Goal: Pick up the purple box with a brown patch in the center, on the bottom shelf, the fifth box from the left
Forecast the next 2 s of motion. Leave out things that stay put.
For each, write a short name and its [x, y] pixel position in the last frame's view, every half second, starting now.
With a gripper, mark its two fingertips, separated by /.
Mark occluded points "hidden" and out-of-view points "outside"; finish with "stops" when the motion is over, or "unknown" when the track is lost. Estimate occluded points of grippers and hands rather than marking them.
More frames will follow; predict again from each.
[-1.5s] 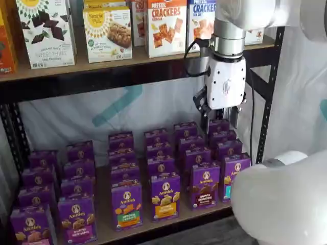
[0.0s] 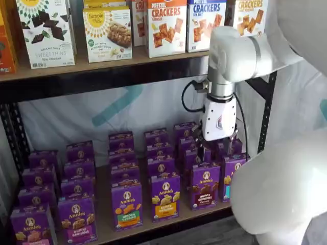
robot gripper: [201, 162]/[229, 156] [205, 175]/[231, 169] [205, 180]/[229, 174] [201, 185]/[224, 180] [200, 187]/[222, 182]

